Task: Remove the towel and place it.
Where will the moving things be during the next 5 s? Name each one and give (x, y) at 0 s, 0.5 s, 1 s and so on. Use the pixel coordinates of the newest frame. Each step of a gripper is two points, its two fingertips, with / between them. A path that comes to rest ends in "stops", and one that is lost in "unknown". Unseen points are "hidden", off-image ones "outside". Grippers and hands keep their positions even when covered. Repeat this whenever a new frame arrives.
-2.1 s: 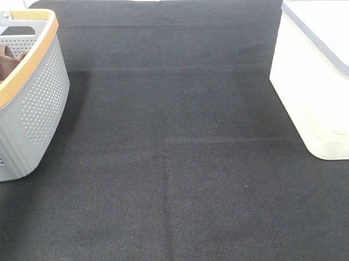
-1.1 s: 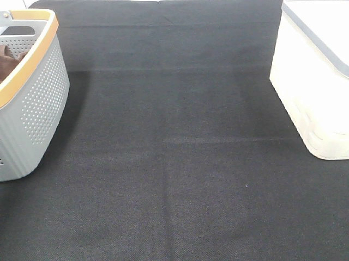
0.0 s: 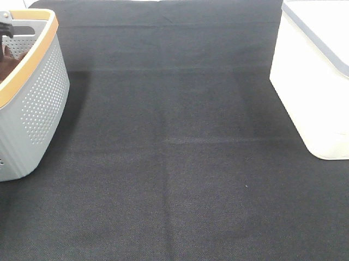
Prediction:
brown towel: (7, 67) (7, 67) (7, 67) (4, 63) (12, 41) (47, 6) (108, 12) (170, 19) (191, 22) (156, 17) (180, 22)
left gripper: (0, 61)/(2, 61) (0, 70)/(5, 70) outside outside outside outside outside outside outside outside outside
right gripper: outside outside outside outside outside outside outside outside (219, 55)/(242, 32) (209, 44)/(208, 24) (207, 41)/(208, 21)

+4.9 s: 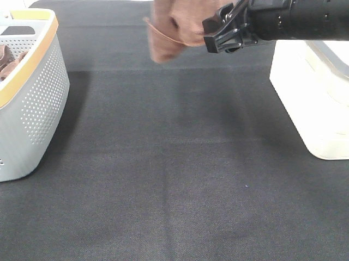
brown towel: (187, 23) (167, 20) (170, 22) (164, 21) (168, 22) (167, 22) (167, 22) (169, 24) (170, 26) (169, 25) (164, 26)
right gripper: (206, 44)/(204, 25) (209, 36)/(214, 14) (204, 41)/(209, 22) (201, 47)/(201, 30) (189, 46)/(191, 24) (185, 46)/(191, 22) (184, 53)/(192, 29) (188, 44)/(200, 19) (193, 35)/(208, 9) (190, 42)/(209, 13) (182, 36)/(200, 12)

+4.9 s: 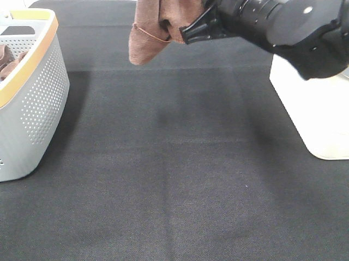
brown towel: (165, 25) (161, 31) (159, 59) (164, 78) (182, 53) (178, 40) (179, 49) (180, 60) (182, 72) (181, 87) (181, 103)
left gripper: outside outside outside outside outside outside outside outside (113, 67)/(117, 67) (111, 105)/(115, 104) (109, 138)/(113, 138)
right gripper: (183, 34)/(201, 10) (173, 52)/(193, 27) (177, 86)/(185, 76) (222, 52)/(227, 52) outside outside outside outside (239, 48)/(243, 48) (240, 73)/(243, 73) (241, 100)/(245, 100)

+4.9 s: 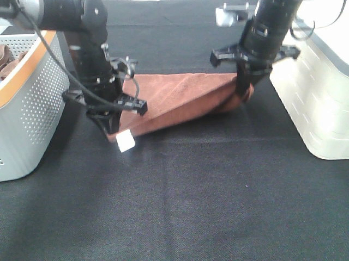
brown towel: (181, 101) (180, 113) (179, 117) (182, 123) (186, 130) stops
left gripper: (109, 135)/(113, 135) (107, 155)/(111, 155) (106, 164)/(111, 164) (93, 158)/(113, 165) (80, 153)/(115, 165) (71, 108)/(108, 118) (19, 31)/(72, 41) outside outside outside outside
right gripper: (240, 95)/(244, 95) (246, 124)/(250, 124) (249, 125)/(256, 125) (247, 130)/(269, 126) (245, 135)/(282, 127) (242, 120)/(282, 112) (249, 79)/(293, 75) (273, 61)/(322, 58) outside outside outside

